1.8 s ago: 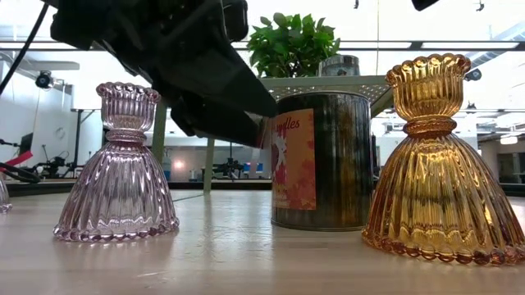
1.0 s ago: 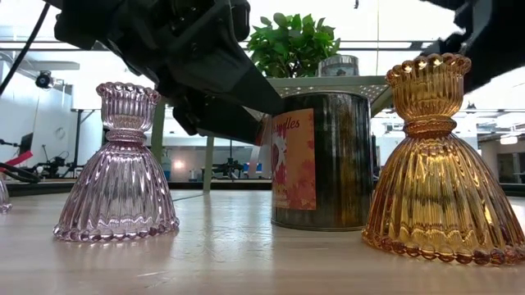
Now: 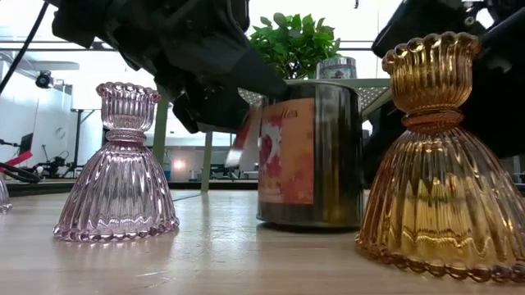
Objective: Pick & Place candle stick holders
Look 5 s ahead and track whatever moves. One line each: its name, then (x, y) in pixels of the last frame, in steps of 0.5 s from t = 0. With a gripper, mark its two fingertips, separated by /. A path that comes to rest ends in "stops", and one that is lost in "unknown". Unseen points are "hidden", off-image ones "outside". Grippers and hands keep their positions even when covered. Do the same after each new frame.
dark candle jar with orange label: (310, 155) (308, 156) (306, 157) (301, 142) (296, 127) (291, 112) (308, 43) (333, 6) (349, 11) (356, 46) (357, 55)
amber glass candlestick holder: (442, 160) (434, 161) (426, 161) (424, 161) stops
pink glass candlestick holder: (121, 166) (115, 166) (109, 166) (102, 166) (95, 166) (88, 166) stops
robot's left gripper: (276, 131)/(287, 92) (281, 148)/(293, 110) (281, 147)/(292, 107) (282, 145)/(285, 100) (255, 161)/(246, 120) (245, 132)/(231, 78) (244, 130)/(229, 75) (246, 128)/(235, 76) (251, 124)/(242, 74) (257, 117)/(255, 69) (258, 116)/(256, 67)
robot's right gripper: (366, 176)/(343, 179) (330, 148)/(318, 160) (309, 147)/(301, 161) (308, 136)/(298, 154) (300, 123)/(294, 143) (304, 108)/(296, 130) (319, 21)/(308, 61) outside/(334, 16) outside/(362, 21) (357, 47)/(369, 67) (350, 52)/(364, 72)

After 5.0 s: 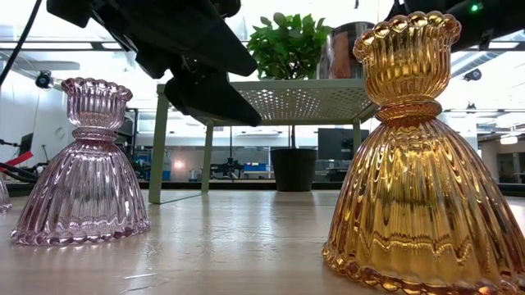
dark candle jar with orange label: (357, 55) (349, 55) (331, 49) (330, 51) (330, 51) (330, 51) (330, 51) (331, 51) (339, 54) (344, 56) (346, 58)
robot's left gripper: (258, 116)/(256, 67) (258, 116)/(256, 67) (258, 116)/(256, 67) (258, 117)/(256, 67) (281, 83)/(287, 16) (302, 39)/outside (307, 35)/(308, 33) (304, 56)/(304, 56) (312, 49)/(312, 49) (316, 48)/(316, 48) (320, 47)/(320, 47)
robot's right gripper: (350, 52)/(364, 72) (347, 42)/(361, 63) (349, 39)/(354, 60) (361, 24)/(364, 45) outside/(384, 18) outside outside stops

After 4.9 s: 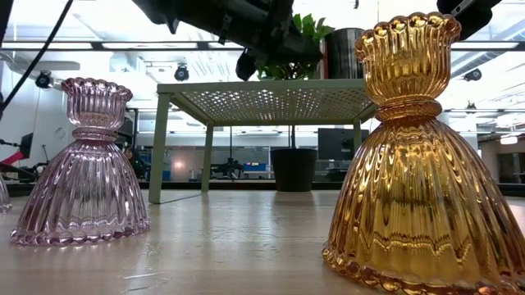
pink glass candlestick holder: (1, 185) (1, 185) (1, 185) (1, 185) (1, 185) (1, 185) (1, 185) (4, 171) (52, 168) (64, 168) (64, 168)
robot's left gripper: (317, 51)/(317, 51) outside outside outside outside outside outside outside outside outside outside
robot's right gripper: outside outside outside outside (429, 3)/(429, 3) (428, 4)/(428, 4) (429, 4)/(429, 4) (429, 4)/(429, 4) (429, 4)/(429, 4) (429, 4)/(429, 4) (429, 8)/(429, 8)

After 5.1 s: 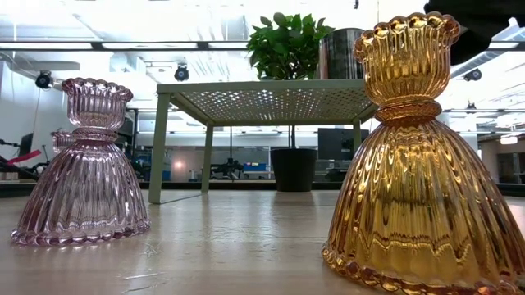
robot's right gripper: (429, 9)/(429, 9) (429, 14)/(429, 14) (430, 23)/(430, 23) (428, 28)/(428, 28) (428, 31)/(428, 31) stops

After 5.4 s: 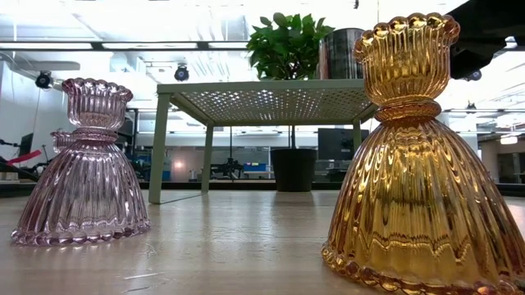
silver candle jar with pale label: hidden hidden hidden hidden hidden hidden hidden hidden hidden (26, 54) (99, 35)

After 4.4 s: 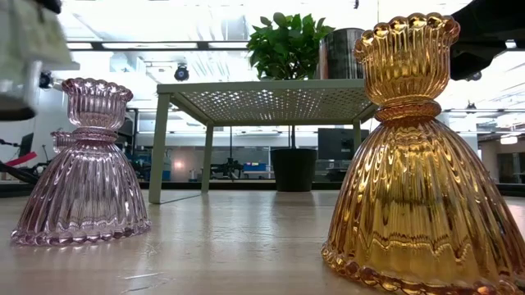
silver candle jar with pale label: (11, 57) (84, 38) (152, 38) (202, 56) (239, 62) (263, 64) (283, 66) (297, 67) stops
robot's left gripper: outside outside (152, 5)/(152, 2) (208, 43)/(208, 41) (238, 50)/(238, 48) (275, 50)/(276, 49) (288, 54)/(289, 53) (299, 57)/(300, 55) (299, 64)/(303, 59) (299, 59)/(304, 53) (297, 55)/(302, 49)
robot's right gripper: (426, 38)/(426, 38) (426, 39)/(426, 39) (426, 40)/(426, 40) (427, 42)/(427, 42) (427, 47)/(427, 47) (427, 47)/(427, 47) stops

